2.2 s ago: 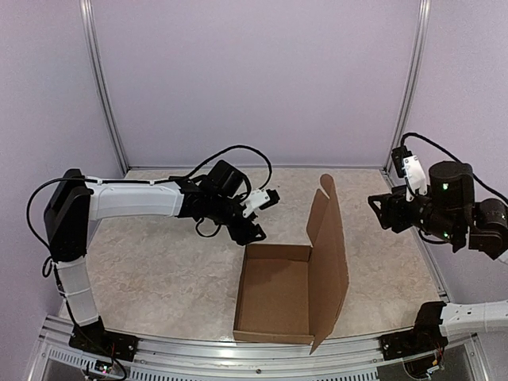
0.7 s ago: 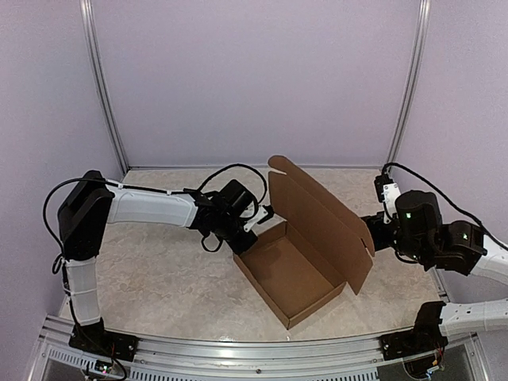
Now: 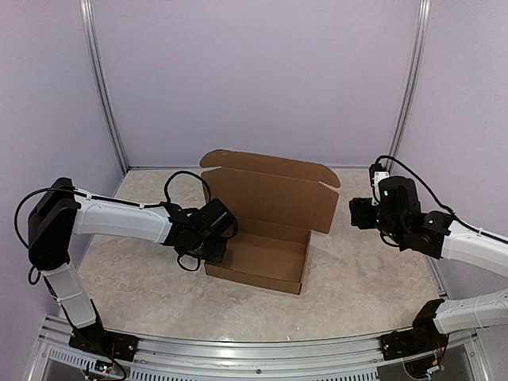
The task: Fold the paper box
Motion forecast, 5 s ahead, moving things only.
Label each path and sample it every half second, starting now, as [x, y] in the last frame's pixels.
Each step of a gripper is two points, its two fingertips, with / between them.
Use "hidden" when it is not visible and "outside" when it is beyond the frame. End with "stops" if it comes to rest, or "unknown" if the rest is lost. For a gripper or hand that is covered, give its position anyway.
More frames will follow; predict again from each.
brown cardboard box: [268, 220] [264, 217] [264, 217] [264, 217] [264, 217] [264, 217] [264, 217] [265, 216] [266, 214] stops
robot's left gripper: [212, 250]/[213, 250] [213, 256]/[216, 256] [205, 238]/[223, 240] [167, 193]/[169, 193] [177, 184]/[182, 185] [183, 185]/[190, 186] [180, 183]/[191, 186] [181, 185]/[193, 188] [190, 195]/[202, 201] [189, 166]/[201, 172] [199, 156]/[207, 162]
robot's right gripper: [351, 203]/[375, 202] [344, 200]/[365, 200] [341, 200]/[362, 199] [348, 195]/[365, 192] [336, 188]/[350, 182] [330, 191]/[342, 186] [326, 188]/[334, 184] [326, 185]/[331, 183] [328, 186]/[328, 186] [327, 188]/[327, 188] [326, 190]/[326, 190]

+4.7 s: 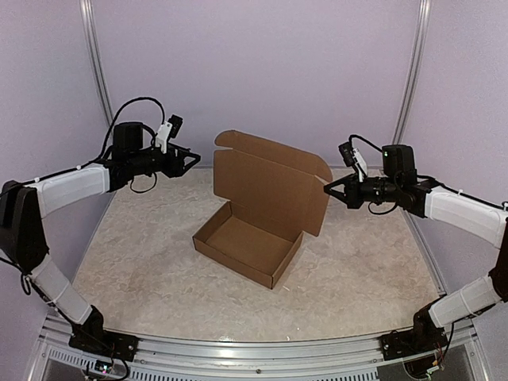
brown cardboard box: [264, 210] [263, 210] [263, 210] [263, 210] [263, 210] [262, 210] [264, 214] [266, 224] [269, 232] [272, 237] [275, 245]
robot's left gripper: [189, 153]/[199, 159] [203, 157]/[209, 164] [211, 155]/[216, 161] [221, 156]/[223, 159] [222, 161]/[223, 162] [217, 169]/[217, 169] [218, 181]/[219, 181] [218, 199]/[219, 199] [221, 212]/[221, 213] [222, 216]/[223, 216] [224, 217]/[225, 217]
robot's right gripper: [326, 189]/[326, 189] [325, 190]/[326, 190] [325, 191]/[325, 191] [325, 191]/[325, 191] [325, 191]/[325, 191] [319, 188]/[319, 188] [315, 189]/[315, 189] [317, 199]/[317, 199] [320, 210]/[321, 210] [323, 219]/[323, 219] [322, 221]/[323, 221]

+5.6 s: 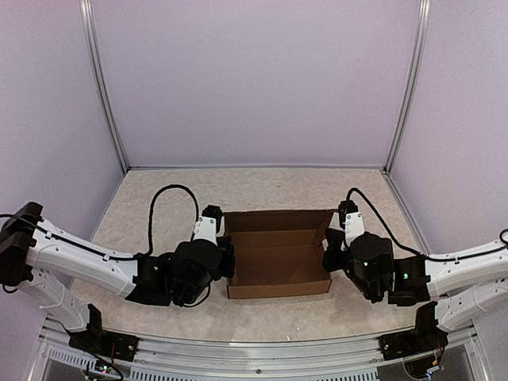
brown cardboard box: [278, 253] [282, 253] [287, 254] [292, 253] [296, 250] [298, 248] [296, 243] stops
robot's left gripper: [229, 239]/[230, 240] [230, 258]/[231, 258] [235, 260]/[236, 260] [241, 251]/[242, 251] [249, 248]/[250, 248] [254, 250]/[255, 250] [253, 269]/[269, 276] [248, 237]/[271, 248] [227, 207]/[250, 214] [226, 209]/[247, 211] [230, 218]/[251, 218]
robot's right gripper: [326, 232]/[326, 232] [330, 254]/[332, 253] [339, 252]/[357, 248] [336, 240]/[354, 232] [321, 202]/[331, 199] [304, 203]/[305, 203] [299, 221]/[299, 221] [297, 241]/[297, 241] [297, 242]/[298, 242] [318, 211]/[343, 207] [332, 233]/[354, 234]

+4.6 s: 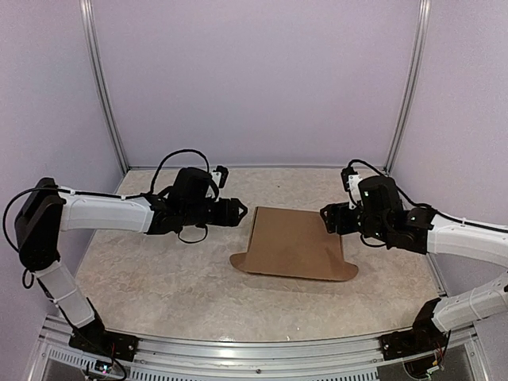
brown cardboard box: [294, 245] [294, 245] [281, 246] [260, 251] [258, 252] [258, 252] [259, 252] [272, 264] [276, 265] [281, 265] [284, 265]
robot's left gripper: [226, 209]/[246, 211] [230, 219]/[251, 218] [215, 236]/[237, 234] [193, 237]/[216, 234] [181, 233]/[207, 228] [190, 243]/[214, 238] [199, 244]/[221, 238] [206, 242]/[226, 233] [217, 256]/[234, 242] [224, 260]/[240, 244] [232, 261]/[247, 245]
robot's right gripper: [322, 212]/[347, 208] [330, 235]/[352, 237] [313, 240]/[329, 243] [293, 247]/[305, 248] [294, 229]/[307, 231] [298, 231]/[308, 233] [302, 237]/[307, 238] [310, 237]/[311, 237] [315, 238]/[315, 238] [321, 239]/[321, 239] [326, 240]/[326, 241]

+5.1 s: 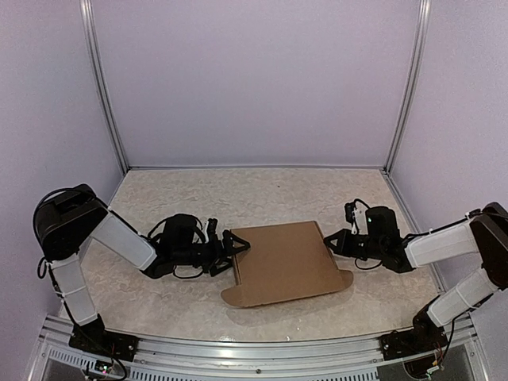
brown cardboard box: [285, 265] [287, 266] [288, 264] [287, 266] [280, 256] [256, 244] [224, 236] [214, 254] [208, 272] [208, 286] [209, 291]
robot's left gripper: [234, 262]/[249, 245] [245, 263]/[255, 243] [249, 258]/[254, 241] [249, 257]/[253, 244] [241, 248]/[243, 234] [215, 236]/[214, 221] [182, 223]/[175, 207] [174, 236]/[167, 220] [173, 247]/[169, 232] [176, 257]/[172, 243] [177, 260]/[174, 246]
robot's right gripper: [327, 241]/[327, 241] [330, 242]/[330, 242] [332, 243]/[332, 243] [331, 246]/[336, 247] [335, 222]/[347, 222] [340, 208]/[357, 193] [328, 234]/[342, 187] [301, 266]/[305, 230] [289, 278]/[291, 250] [284, 289]/[286, 258] [277, 299]/[282, 268]

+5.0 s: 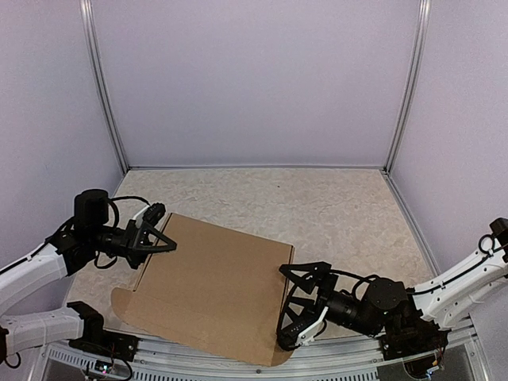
brown cardboard box: [209, 291] [210, 290] [213, 284] [226, 267] [242, 256] [242, 254] [244, 265] [246, 266] [248, 265] [251, 262] [250, 262]
robot's left gripper: [178, 260]/[174, 246] [179, 261]/[176, 248] [177, 261]/[176, 242] [152, 233]/[162, 222] [108, 198]/[125, 195] [129, 213]/[143, 216] [153, 225]/[175, 237] [163, 228]/[174, 235] [176, 233]/[178, 234] [187, 225]/[188, 226] [192, 224]/[193, 224]
robot's right gripper: [277, 299]/[281, 269] [277, 298]/[279, 280] [280, 296]/[284, 276] [291, 287]/[296, 261] [302, 283]/[308, 255] [296, 284]/[298, 261] [301, 290]/[299, 271] [304, 293]/[301, 275] [305, 291]/[304, 272] [299, 295]/[302, 275] [293, 298]/[297, 278]

